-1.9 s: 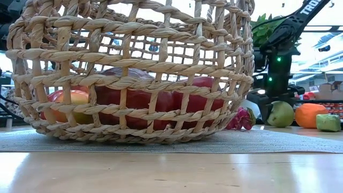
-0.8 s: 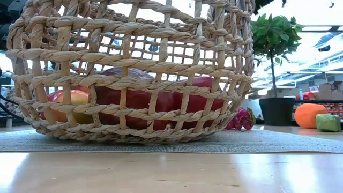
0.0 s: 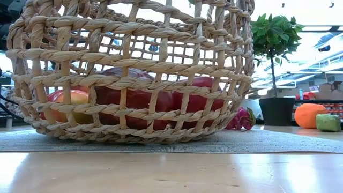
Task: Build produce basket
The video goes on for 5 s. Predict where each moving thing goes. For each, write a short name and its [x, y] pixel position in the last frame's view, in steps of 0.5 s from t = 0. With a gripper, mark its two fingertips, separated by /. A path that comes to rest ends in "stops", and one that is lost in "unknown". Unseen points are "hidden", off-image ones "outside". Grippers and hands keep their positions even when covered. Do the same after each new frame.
round green fruit: hidden hidden hidden hidden hidden [141, 6] [154, 62] [158, 96] [156, 101] stops
large dark red apple: [131, 100] [131, 100] [131, 100] [131, 100] [131, 100] [132, 100] [125, 100] [120, 100] stops
red-yellow apple: [69, 108] [69, 108] [69, 108] [69, 108] [69, 108] [69, 108] [66, 107] [61, 105] stops

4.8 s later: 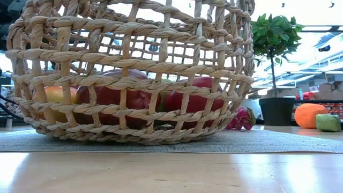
orange: [311, 116] [311, 116] [311, 116] [311, 116] [311, 116] [311, 116] [302, 111] [272, 87] [246, 61] hidden hidden
black robot gripper: outside outside outside [294, 90]/[312, 86] [293, 107]/[310, 101] [298, 120]/[311, 110] [293, 120]/[305, 110] [263, 94]/[277, 84] [238, 67]/[252, 58] outside outside

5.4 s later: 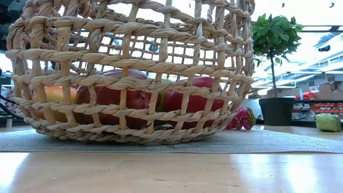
orange: hidden hidden hidden hidden hidden hidden hidden hidden [145, 9] [157, 43] [157, 59]

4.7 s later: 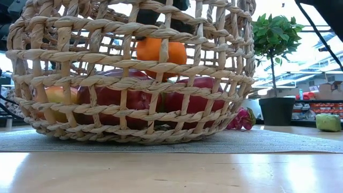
orange: [161, 56] [155, 60] stops
black robot gripper: [139, 40]/[176, 41] [139, 33]/[176, 36] [140, 2]/[177, 12] outside outside [285, 13]/[299, 11] [308, 28]/[324, 37] [320, 51]/[334, 53] outside [297, 33]/[322, 28] [299, 51]/[330, 55]

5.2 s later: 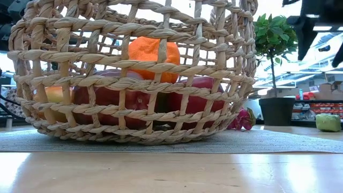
round green fruit: [156, 101] [156, 101] [156, 101] [156, 101] [155, 101] [149, 100] [142, 99] stops
orange: [154, 61] [154, 61] [154, 61] [154, 61] [153, 60] [147, 59] [141, 57] stops
long green gourd: [328, 123] [328, 123] [328, 123] [328, 122] [326, 115] [328, 88] [330, 61] [277, 20] hidden hidden hidden
woven basket: [132, 68] [132, 68] [132, 68] [132, 68] [131, 68] [125, 68] [119, 68] stops
large dark red apple: [113, 100] [113, 100] [113, 100] [113, 100] [111, 100] [100, 99] [88, 99] stops
red-yellow apple: [58, 105] [58, 105] [58, 105] [58, 105] [56, 105] [46, 105] [36, 105] stops
crimson round fruit: [196, 103] [196, 103] [196, 103] [196, 103] [195, 103] [190, 102] [186, 101] stops
black robot gripper: [300, 61]/[333, 68] [306, 93]/[341, 96] [311, 117]/[341, 116] [315, 123]/[339, 121] [315, 117]/[337, 115] [315, 87]/[339, 88] [316, 57]/[342, 61] [266, 12]/[280, 14] outside outside outside

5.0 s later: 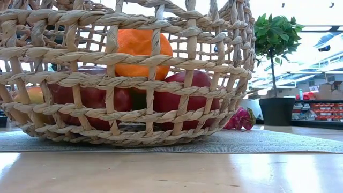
round green fruit: [142, 99] [142, 99] [142, 99] [142, 99] [142, 99] [142, 99] [150, 98] stops
orange: [141, 57] [141, 57] [141, 57] [141, 57] [141, 57] [141, 57] [128, 74] [124, 78] stops
long green gourd: hidden hidden hidden [121, 3] [127, 10] [129, 15] [123, 16] [100, 8] [99, 6] [67, 33] [65, 40]
large dark red apple: [88, 99] [88, 99] [88, 99] [88, 99] [88, 99] [88, 99] [70, 100] [65, 100] stops
black robot gripper: outside outside outside outside outside outside [107, 11]/[137, 12] [90, 6]/[121, 13] [90, 5]/[120, 12] [100, 5]/[132, 19] [101, 3]/[131, 17]

